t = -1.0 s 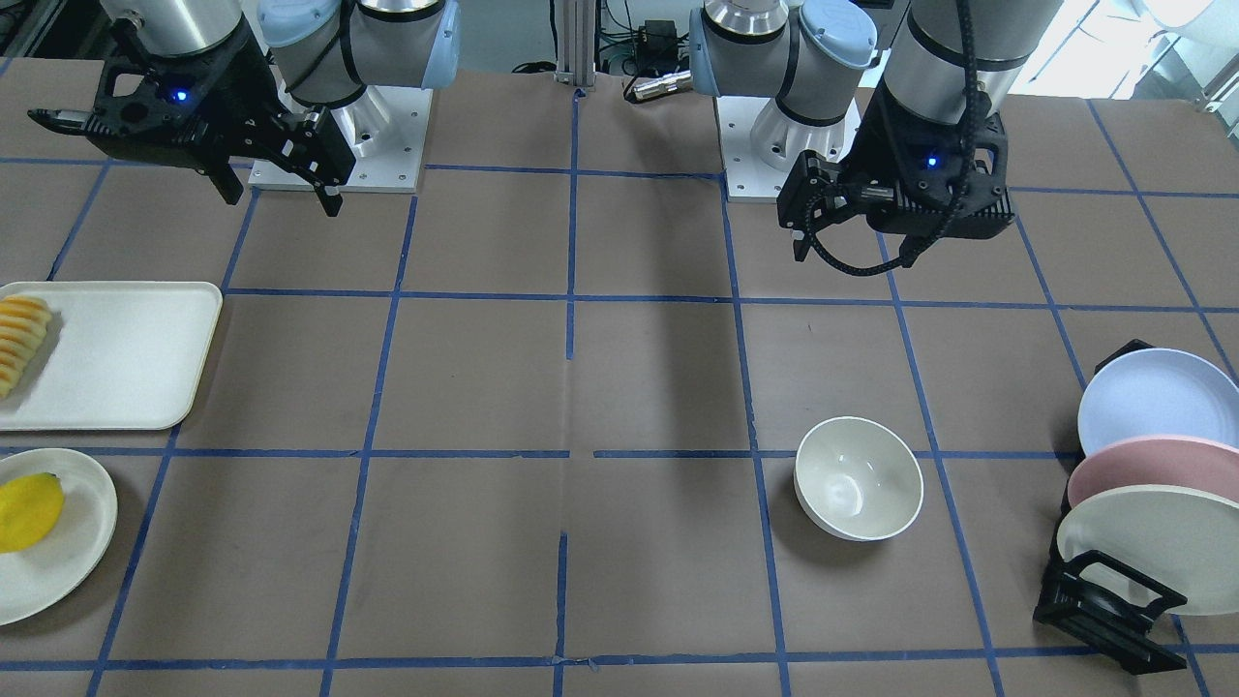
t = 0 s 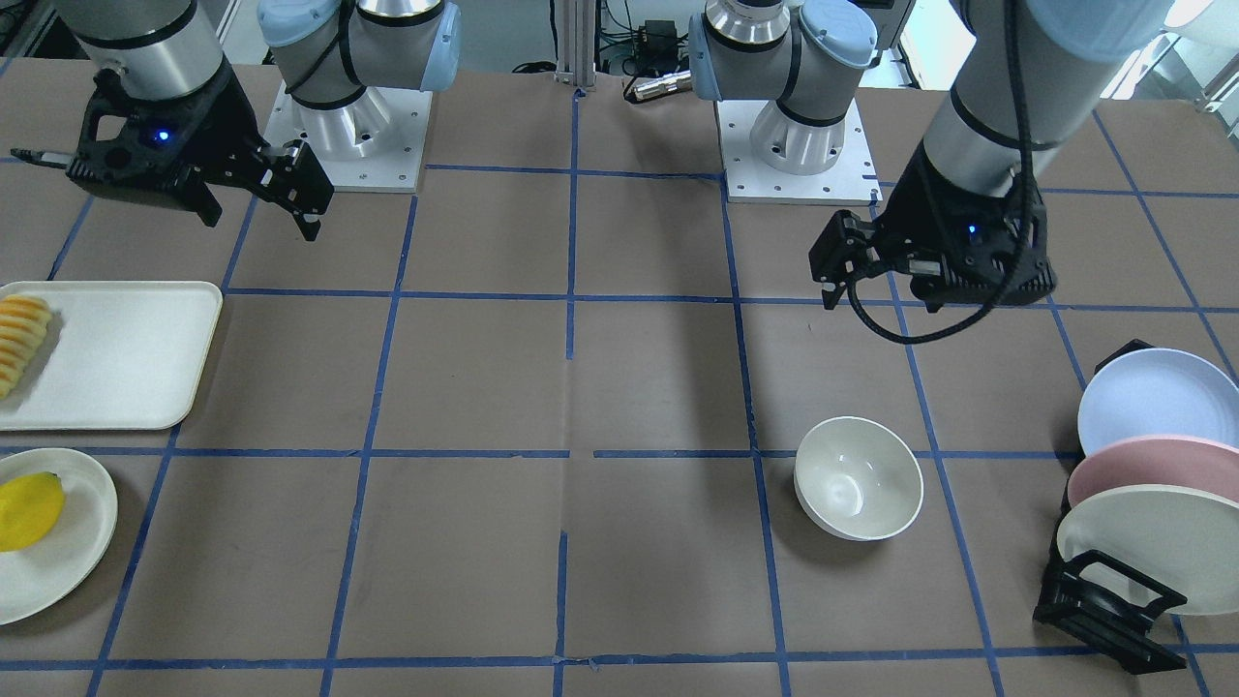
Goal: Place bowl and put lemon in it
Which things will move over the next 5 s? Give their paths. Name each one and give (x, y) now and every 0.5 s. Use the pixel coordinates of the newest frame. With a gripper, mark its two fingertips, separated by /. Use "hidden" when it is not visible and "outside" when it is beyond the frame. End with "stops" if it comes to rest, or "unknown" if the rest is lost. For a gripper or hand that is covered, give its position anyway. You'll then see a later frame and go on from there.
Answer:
white bowl: (858, 478) (858, 478) (858, 478) (858, 478) (838, 473) (819, 468) (727, 453) (615, 435) (571, 429) stops
yellow lemon: (25, 511) (25, 511) (25, 511) (25, 511) (25, 511) (25, 511) (19, 494) (11, 472) (56, 440) (137, 402) (240, 383)
robot's left gripper: (922, 306)/(829, 302) (950, 413)/(871, 408) (957, 470)/(889, 463) (935, 488)/(874, 483) (896, 490)/(889, 489) (878, 481)/(878, 481) (754, 461)/(754, 461) (634, 440)/(634, 440) (622, 441)/(622, 441) (621, 442)/(619, 442) (698, 440)/(637, 434)
robot's right gripper: (306, 232)/(216, 218) (188, 308)/(94, 295) (79, 394)/outside (40, 455)/outside (37, 486)/outside (35, 510)/outside (33, 513)/outside (19, 482)/outside (35, 436)/outside (144, 376)/(79, 373) (279, 354)/(213, 350)

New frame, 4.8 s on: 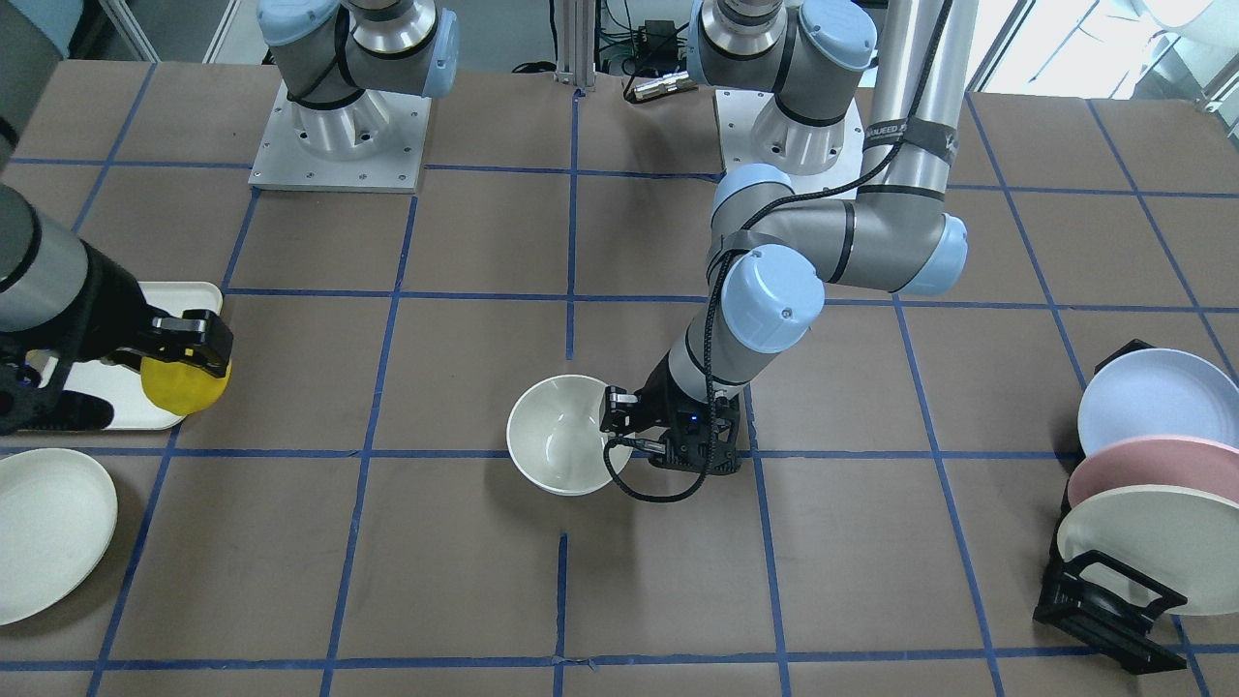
yellow lemon: (184, 379) (320, 389) (455, 398) (557, 409) (564, 424) (572, 440) stops
robot's left gripper: (652, 446)/(616, 441) (789, 410)/(713, 403) (881, 324)/(790, 316) (887, 295)/(791, 287) (885, 294)/(790, 285) (880, 294)/(786, 285) (880, 294)/(786, 285) stops
robot's right gripper: (217, 362)/(151, 359) (376, 352)/(312, 348) (522, 380)/(464, 379) (581, 399)/(531, 401) (588, 415)/(540, 418) (597, 430)/(549, 434) (600, 420)/(527, 426) (506, 374)/(421, 374) (392, 272)/(298, 264) (334, 241)/(240, 230) (331, 236)/(236, 225)

